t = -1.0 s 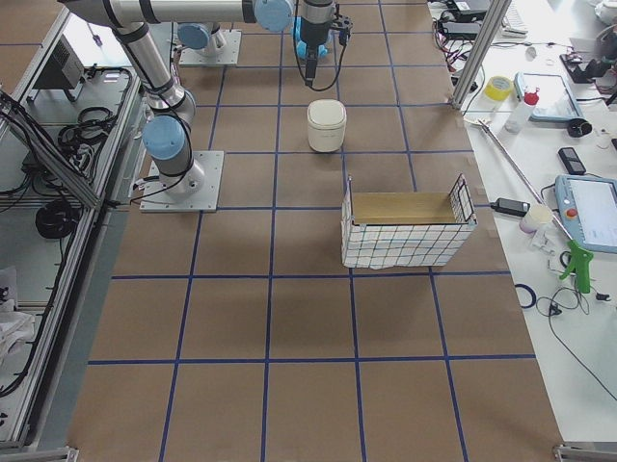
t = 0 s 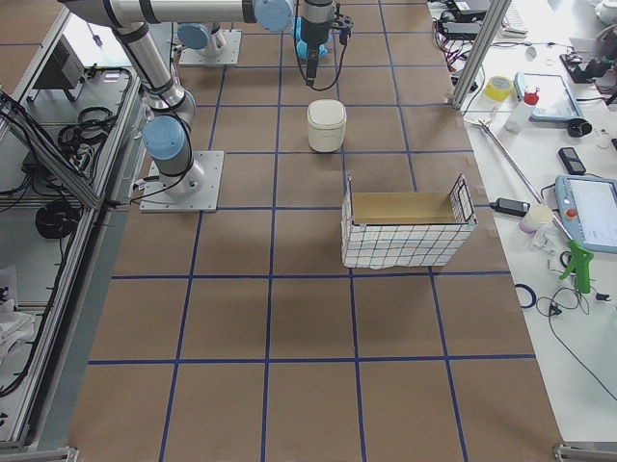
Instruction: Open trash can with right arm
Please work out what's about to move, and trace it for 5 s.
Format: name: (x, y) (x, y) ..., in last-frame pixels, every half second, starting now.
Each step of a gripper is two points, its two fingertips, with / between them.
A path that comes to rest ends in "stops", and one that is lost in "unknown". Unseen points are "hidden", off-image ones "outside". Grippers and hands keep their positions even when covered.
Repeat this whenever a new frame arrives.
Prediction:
black robot gripper: (309, 85)/(311, 85) (309, 85)/(311, 85) (310, 85)/(312, 85) (310, 86)/(312, 86) (311, 86)/(312, 86) (311, 86)/(313, 86) (312, 86)/(315, 86) (314, 86)/(317, 86) (317, 92)/(320, 92) (321, 103)/(324, 103) (324, 114)/(327, 114)

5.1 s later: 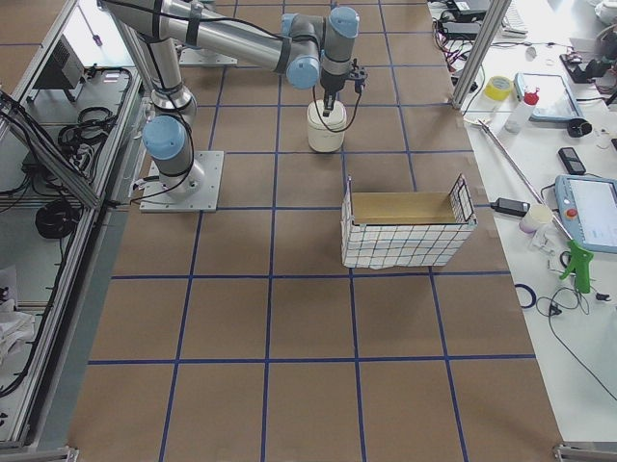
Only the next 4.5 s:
black robot gripper: (325, 115)/(328, 115) (323, 120)/(326, 120) (323, 122)/(326, 122) (328, 114)/(330, 114) (332, 107)/(335, 107) (329, 96)/(332, 96) (322, 86)/(325, 86) (317, 82)/(320, 82) stops

